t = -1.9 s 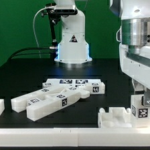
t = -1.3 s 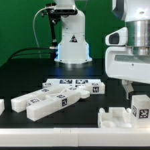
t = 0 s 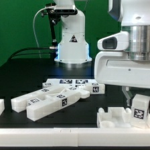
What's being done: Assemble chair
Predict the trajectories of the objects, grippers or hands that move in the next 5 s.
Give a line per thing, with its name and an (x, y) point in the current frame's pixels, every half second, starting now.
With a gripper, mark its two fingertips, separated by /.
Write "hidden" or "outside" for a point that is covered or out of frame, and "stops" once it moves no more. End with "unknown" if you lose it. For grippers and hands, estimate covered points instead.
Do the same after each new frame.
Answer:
white chair leg: (140, 112) (140, 112) (141, 113) (141, 113) (141, 113) (142, 112) (140, 112) (139, 112) (132, 112) stops
white chair seat: (123, 122) (123, 122) (123, 122) (123, 122) (123, 122) (124, 121) (124, 121) (122, 120) (115, 120) stops
gripper: (135, 106)/(149, 107) (138, 105)/(146, 109) (135, 102)/outside (127, 102)/outside (129, 104)/outside (136, 103)/(149, 104) (137, 101)/(147, 105) (141, 101)/(145, 106) (145, 102)/(144, 108) (147, 93)/(149, 103) (146, 86)/outside

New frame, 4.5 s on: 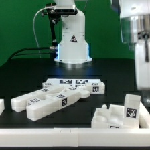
gripper: (147, 93)/(149, 103) (146, 86)/outside (133, 80)/(141, 86) (125, 77)/(140, 82) (120, 79)/(146, 80) (116, 80)/(144, 79) (116, 80)/(138, 75) (114, 81)/(131, 76) (106, 80)/(116, 75) (104, 81)/(114, 75) (101, 84)/(110, 78)

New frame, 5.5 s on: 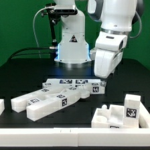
white chair leg: (93, 88) (93, 88) (93, 89) (102, 89) (108, 90) (108, 91) (108, 91) (108, 91) (108, 91) (108, 91) (107, 90)
gripper: (105, 85)/(110, 78) (96, 89)/(101, 82) (93, 89)/(96, 85) (99, 88)/(103, 86) (104, 87)/(113, 87) (99, 88)/(116, 88) (100, 87)/(120, 86) (103, 90)/(124, 89) (100, 90)/(121, 91) (97, 92)/(118, 94) (100, 92)/(113, 94)

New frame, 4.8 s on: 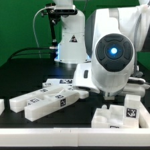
white chair leg: (132, 112) (132, 112) (132, 112) (132, 112) (132, 112) (132, 112) (132, 112) (132, 112) (132, 112) (133, 110) (134, 109)
white chair leg: (108, 91) (106, 88) (104, 84) (103, 81) (98, 83) (97, 92) (98, 100) (102, 98) (101, 101) (101, 102) (100, 104)
gripper: (98, 92)/(116, 94) (101, 92)/(110, 93) (95, 75)/(105, 75) (97, 78)/(108, 78) (91, 77)/(104, 76) (83, 80)/(96, 79) (93, 87)/(107, 87) (95, 87)/(109, 87) (94, 92)/(108, 92) (96, 96)/(110, 96) (90, 97)/(117, 97)

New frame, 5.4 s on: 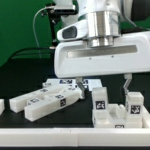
white chair leg: (134, 108) (134, 108) (136, 108) (138, 108) (139, 108) (139, 108) (139, 108) (139, 109) (141, 111) (142, 112) (142, 112)
white chair seat: (117, 118) (117, 118) (118, 118) (120, 118) (121, 118) (121, 118) (121, 118) (122, 119) (123, 121) (124, 122) (124, 122)
white chair leg: (100, 105) (103, 105) (107, 105) (107, 105) (107, 106) (106, 106) (106, 106) (107, 108) (106, 108) (109, 109) (109, 109)
gripper: (89, 97)/(120, 95) (96, 98)/(123, 97) (102, 97)/(115, 98) (102, 97)/(110, 100) (102, 96)/(112, 101) (94, 96)/(120, 98) (92, 98)/(123, 97) (99, 97)/(117, 97) (106, 97)/(116, 99) (111, 98)/(117, 101) (96, 98)/(124, 100)

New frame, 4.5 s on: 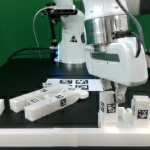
gripper: (111, 98)/(117, 101) (96, 98)/(124, 100) (95, 99)/(126, 99) (103, 99)/(117, 100) (109, 99)/(117, 102) (111, 99)/(119, 103) (98, 99)/(126, 102) (92, 101)/(123, 101) (101, 100)/(114, 101) (106, 100)/(112, 104) (99, 99)/(116, 104)

